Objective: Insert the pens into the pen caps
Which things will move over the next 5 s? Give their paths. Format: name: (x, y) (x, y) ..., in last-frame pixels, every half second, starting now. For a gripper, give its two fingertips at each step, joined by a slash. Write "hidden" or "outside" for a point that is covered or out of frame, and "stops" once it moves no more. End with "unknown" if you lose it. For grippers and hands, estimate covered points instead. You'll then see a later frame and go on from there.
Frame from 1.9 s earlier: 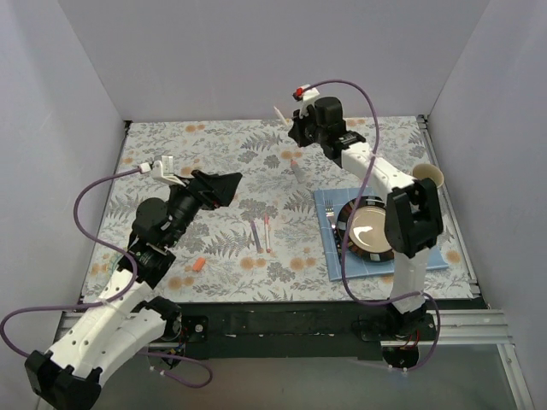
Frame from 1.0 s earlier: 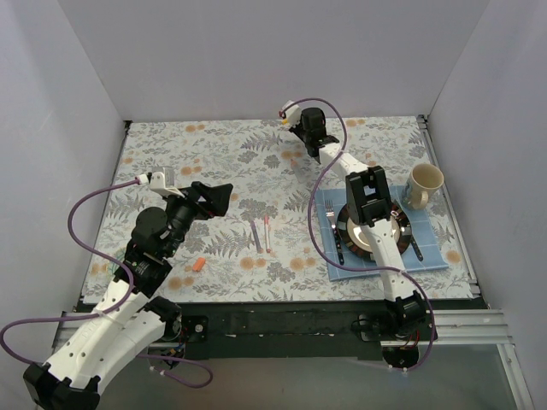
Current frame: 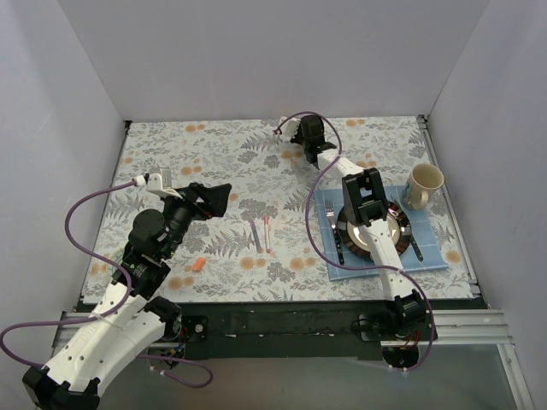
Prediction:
white pen: hidden hidden hidden (289, 127) (278, 134) (267, 140) (242, 185) (242, 193) (252, 214) stops
yellow pen cap: hidden hidden hidden (278, 124) (267, 130) (256, 136) (228, 185) hidden hidden hidden hidden
robot's left gripper: (202, 184)/(229, 183) (202, 184)/(229, 183) (201, 184)/(229, 183) (200, 184)/(228, 183) (200, 184)/(227, 183) (194, 184)/(221, 183) (172, 184)/(200, 178) (190, 202)/(218, 191) (227, 189)/(248, 186) (238, 190)/(254, 189) (245, 193)/(252, 193)
robot's right gripper: (311, 130)/(311, 130) (309, 128)/(309, 128) (309, 129)/(309, 129) (302, 131)/(302, 131) (287, 134)/(287, 134) (278, 141)/(278, 141) (257, 188)/(257, 188) (261, 199)/(261, 199) (257, 221)/(257, 221) stops

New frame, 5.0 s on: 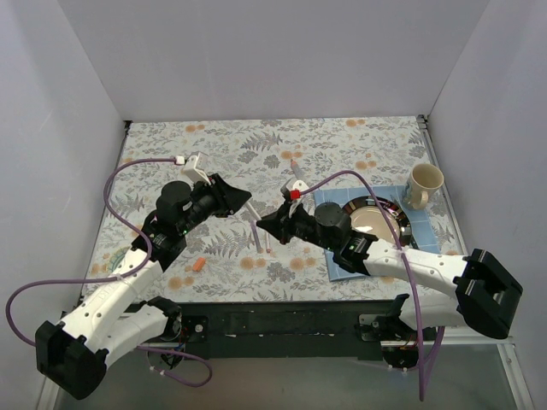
white pen: (255, 213) (256, 215) (256, 218) (257, 219) (290, 212) (317, 210) (318, 210) (317, 210) (320, 208) (323, 210) (319, 213)
robot's left gripper: (246, 193)/(251, 193) (255, 199)/(258, 200) (257, 203)/(260, 204) (257, 200)/(262, 202) (232, 163)/(253, 176) (206, 186)/(217, 207) (212, 195)/(217, 215) (218, 186)/(221, 206) (220, 195)/(222, 208) (221, 205)/(224, 217) (222, 196)/(230, 207)
robot's right gripper: (258, 220)/(258, 220) (249, 224)/(254, 216) (248, 225)/(251, 221) (248, 227)/(250, 226) (286, 215)/(288, 214) (302, 220)/(304, 218) (304, 219)/(306, 217) (304, 217)/(306, 216) (306, 215)/(308, 214) (308, 219)/(310, 218) (305, 224)/(307, 223)

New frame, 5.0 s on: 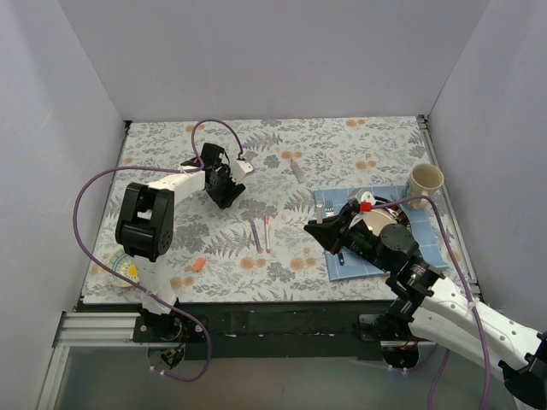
white pen: (319, 213) (319, 213) (318, 214) (306, 215) (283, 214) (269, 217) (265, 218) (262, 220) (261, 221) (262, 221) (270, 208)
yellow pen cap: hidden hidden hidden hidden (258, 193) (259, 195) (260, 198) (259, 199) (259, 200) (259, 204) (268, 194)
robot's left gripper: (222, 195)/(230, 206) (219, 202)/(227, 211) (224, 208)/(226, 210) (236, 200)/(239, 201) (257, 193)/(259, 193) (259, 190)/(259, 191) (260, 194)/(260, 196) (260, 195)/(260, 196) (259, 196)/(260, 197) (260, 203)/(261, 204) (262, 206)/(263, 219)
robot's right gripper: (305, 224)/(307, 223) (305, 226)/(306, 224) (304, 226)/(306, 224) (300, 225)/(302, 224) (272, 232)/(273, 230) (257, 234)/(258, 233) (254, 234)/(255, 233) (251, 239)/(252, 238) (251, 237)/(252, 236) (252, 234)/(253, 233) (255, 222)/(256, 220)

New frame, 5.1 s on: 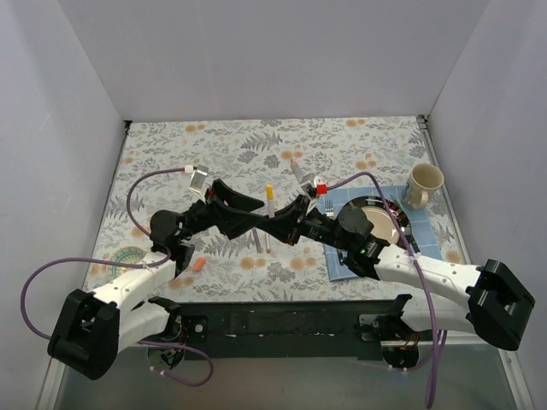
white pen: (271, 206) (275, 215) (272, 221) (269, 226) (268, 227) (268, 220) (273, 217) (277, 211) (273, 210) (256, 227) (241, 243)
yellow pen cap: (269, 192) (273, 201) (270, 207) (267, 213) (265, 215) (264, 208) (267, 205) (272, 199) (271, 195) (255, 209) (240, 227)
robot's left gripper: (263, 202)/(264, 216) (267, 188)/(268, 205) (271, 189)/(269, 202) (272, 201)/(271, 204) (268, 208)/(268, 211) (268, 199)/(268, 201) (271, 198)/(271, 198) (277, 196)/(277, 195) (284, 187)/(285, 188) (248, 206)/(251, 206) (236, 223)/(244, 221)
robot's right gripper: (256, 222)/(257, 220) (259, 234)/(260, 232) (258, 241)/(259, 239) (257, 243)/(257, 241) (257, 245)/(258, 243) (260, 235)/(261, 233) (263, 232)/(264, 230) (271, 230)/(272, 229) (294, 229)/(296, 218) (302, 233)/(309, 224) (302, 235)/(310, 226)

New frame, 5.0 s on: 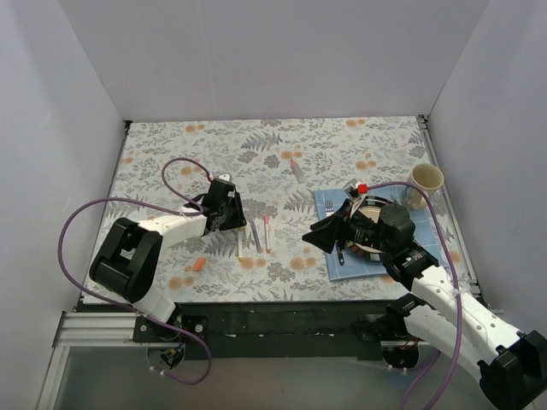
orange pen cap: (199, 264) (199, 264) (199, 264) (199, 264) (200, 262) (211, 248) hidden (252, 190) (253, 189) stops
grey marker with orange tip: (297, 171) (297, 171) (297, 171) (297, 171) (297, 171) (297, 171) (297, 171) hidden hidden hidden (297, 207)
robot's left gripper: (234, 223)/(244, 221) (207, 210)/(231, 209) (207, 236)/(227, 242) (197, 251)/(215, 261) (190, 264)/(204, 272) (206, 255)/(213, 258) (238, 213)/(244, 216) (249, 195)/(254, 196) (260, 193)/(263, 196) (252, 188)/(256, 191) (254, 191)/(258, 193)
robot's right gripper: (302, 235)/(310, 226) (303, 234)/(310, 226) (302, 239)/(308, 231) (305, 238)/(312, 230) (305, 238)/(312, 230) (306, 236)/(313, 228) (300, 229)/(309, 223) (296, 176)/(311, 171) (292, 176)/(303, 170) (297, 174)/(301, 172) (299, 202)/(304, 200)

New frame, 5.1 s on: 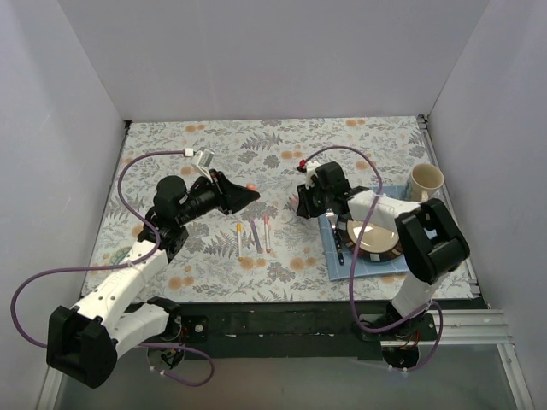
orange pen cap: (250, 188) (263, 197) (266, 194) (266, 188) (267, 190) (266, 196) (266, 193) stops
grey marker with orange tip: (297, 207) (284, 213) (283, 213) (283, 214) (282, 214) (280, 217) (277, 212) (276, 211) (276, 212) (275, 210) (274, 208)
robot's left gripper: (254, 191)/(258, 193) (266, 201)/(269, 202) (269, 197)/(271, 198) (268, 190)/(270, 191) (270, 191)/(272, 193) (271, 200)/(271, 201) (273, 205)/(272, 207) (274, 206)/(275, 208) (276, 204)/(276, 206) stops
robot's right gripper: (298, 212)/(302, 210) (285, 218)/(287, 216) (283, 218)/(285, 216) (284, 217)/(285, 215) (283, 218)/(283, 216) (280, 219)/(281, 217) (277, 213)/(277, 211) (275, 211)/(275, 209) (274, 212)/(274, 210) (273, 214)/(277, 207) (262, 215)/(270, 206)

